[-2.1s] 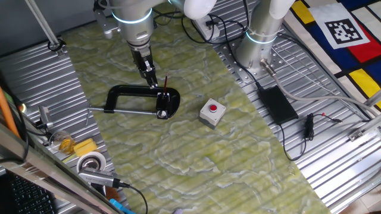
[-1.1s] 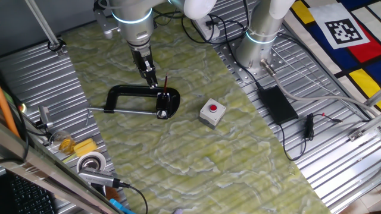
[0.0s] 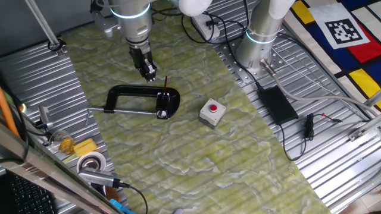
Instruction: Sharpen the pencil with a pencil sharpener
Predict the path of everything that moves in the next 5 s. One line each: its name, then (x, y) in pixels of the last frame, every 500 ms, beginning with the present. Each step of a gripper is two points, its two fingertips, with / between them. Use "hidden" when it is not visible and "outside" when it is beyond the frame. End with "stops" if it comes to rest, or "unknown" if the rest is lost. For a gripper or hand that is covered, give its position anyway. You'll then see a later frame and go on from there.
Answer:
gripper: (151, 84)/(144, 75) (148, 79)/(148, 79) (147, 80)/(147, 80) (147, 80)/(147, 80) (147, 80)/(147, 80) (147, 80)/(147, 80) (147, 80)/(147, 80) (149, 84)/(149, 84) (153, 109)/(153, 109) (160, 113)/(155, 112) (169, 116)/(164, 115)

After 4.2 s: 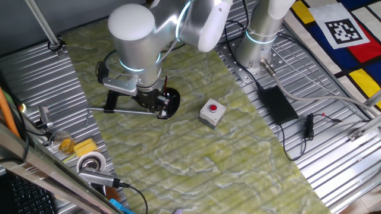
gripper: (156, 112)/(153, 111) (164, 115)/(159, 114) (169, 117)/(164, 116) (169, 116)/(164, 115) (167, 115)/(162, 114) (167, 116)/(162, 115) (167, 114)/(162, 113) (169, 114)/(160, 113) (168, 114)/(162, 113) (167, 115)/(161, 114) (168, 116)/(158, 114)

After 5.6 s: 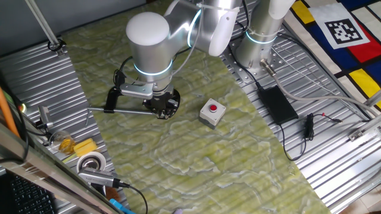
pencil sharpener crank handle: (162, 114) (162, 114) (163, 114) (164, 115) (165, 115) (165, 116) (166, 117) (167, 118) (168, 120) stops
gripper: (165, 117)/(160, 116) (164, 117)/(162, 117) (165, 118)/(163, 117) (167, 119)/(165, 119) (167, 119)/(165, 119) (168, 120)/(166, 120) (169, 120)/(167, 120) (170, 120)/(168, 120) (170, 123)/(168, 123) stops

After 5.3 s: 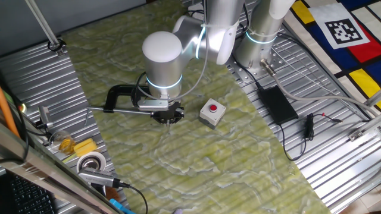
pencil sharpener crank handle: (167, 124) (167, 124) (165, 125) (163, 125) (159, 123) (155, 121) (154, 119) (153, 117) (154, 115) (156, 114) (158, 114)
gripper: (169, 125)/(167, 125) (169, 126)/(167, 126) (168, 126)/(166, 126) (165, 126)/(163, 126) (162, 126)/(160, 126) (156, 124)/(154, 124) (153, 123)/(151, 123) (153, 120)/(151, 120) (154, 118)/(152, 118) (158, 117)/(156, 117) (162, 117)/(159, 117)

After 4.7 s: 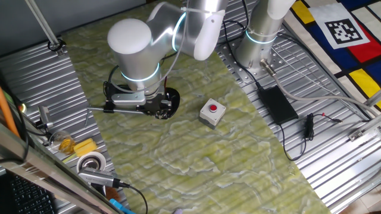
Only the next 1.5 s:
gripper: (159, 117)/(157, 117) (162, 117)/(160, 117) (165, 117)/(158, 117) (166, 121)/(159, 120)

